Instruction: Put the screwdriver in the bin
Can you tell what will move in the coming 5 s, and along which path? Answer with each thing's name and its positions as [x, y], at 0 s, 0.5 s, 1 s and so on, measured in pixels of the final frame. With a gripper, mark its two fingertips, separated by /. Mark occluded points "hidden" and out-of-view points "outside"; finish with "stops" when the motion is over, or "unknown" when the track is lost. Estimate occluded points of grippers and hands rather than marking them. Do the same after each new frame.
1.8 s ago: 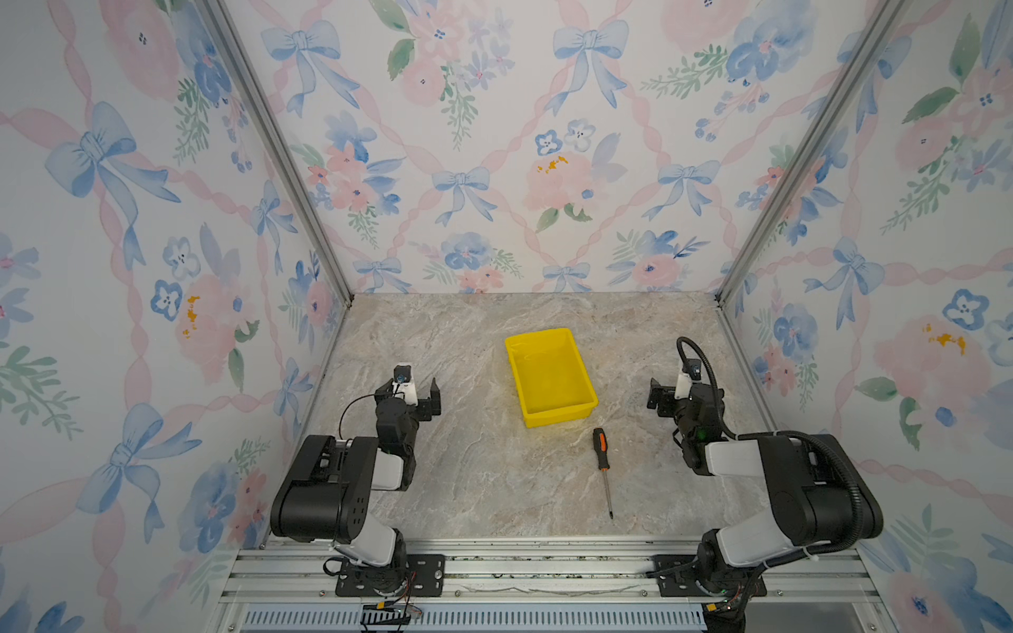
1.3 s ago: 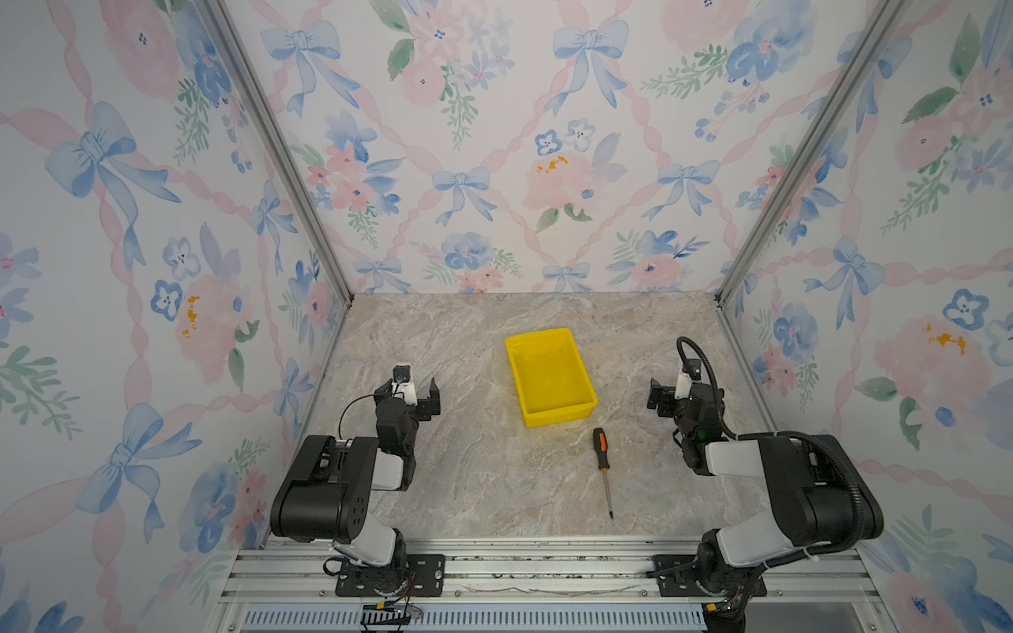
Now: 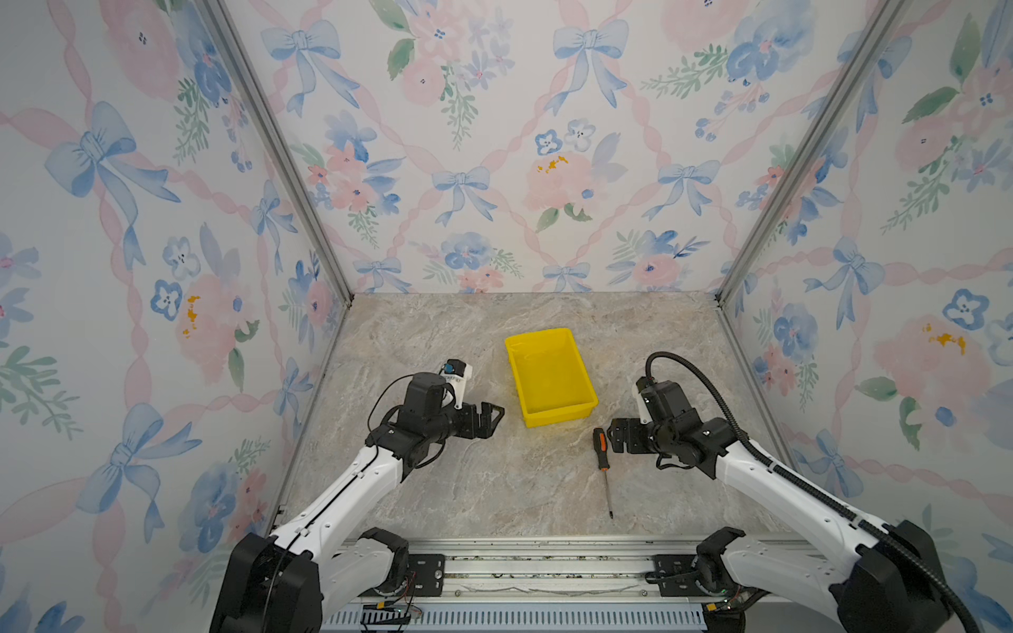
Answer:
black and orange screwdriver: [603, 467] [603, 467] [603, 467] [614, 473] [593, 427] [572, 381] [557, 362] [551, 364] [549, 372] stops
robot's left gripper: [469, 408]/[502, 411] [487, 416]/[521, 426] [487, 415]/[521, 423] [487, 415]/[521, 425] [490, 405]/[522, 427] [492, 403]/[524, 427] [498, 400]/[530, 422] [501, 404]/[532, 425] [501, 403]/[532, 425] [491, 405]/[524, 425] [486, 405]/[519, 425]
robot's right gripper: [608, 434]/[646, 433] [593, 448]/[623, 445] [590, 450]/[607, 448] [600, 454]/[611, 453] [596, 415]/[608, 413] [561, 362]/[572, 360] [544, 341]/[554, 340] [541, 348]/[550, 347] [540, 361]/[549, 359] [540, 367]/[550, 366] [540, 369]/[550, 368]

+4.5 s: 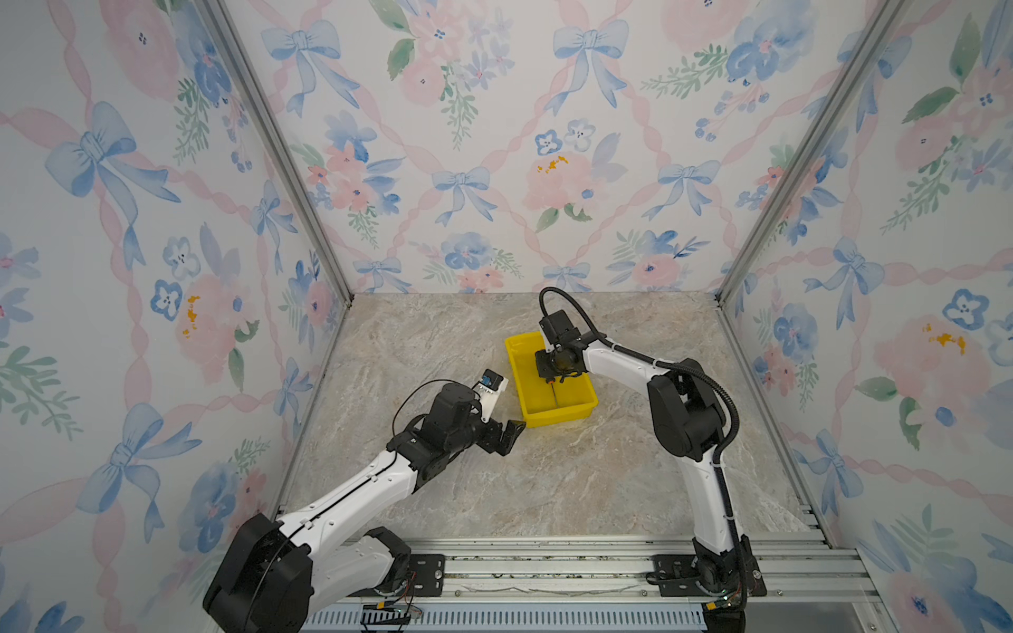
robot's left gripper: [491, 405]/[524, 425] [486, 405]/[519, 425] [484, 406]/[518, 426] [461, 397]/[500, 411] [411, 394]/[454, 393] [381, 417]/[425, 411] [377, 423]/[419, 415] [374, 417]/[415, 408] [376, 400]/[417, 393] [381, 393]/[422, 387] [383, 389]/[423, 384]
robot's right gripper: [540, 367]/[550, 366] [540, 369]/[550, 368] [536, 369]/[552, 367] [534, 356]/[565, 350] [625, 355]/[671, 356] [669, 410]/[714, 415] [651, 415]/[693, 413] [639, 396]/[678, 392] [637, 384]/[674, 380] [641, 384]/[679, 380] [653, 377]/[693, 377]

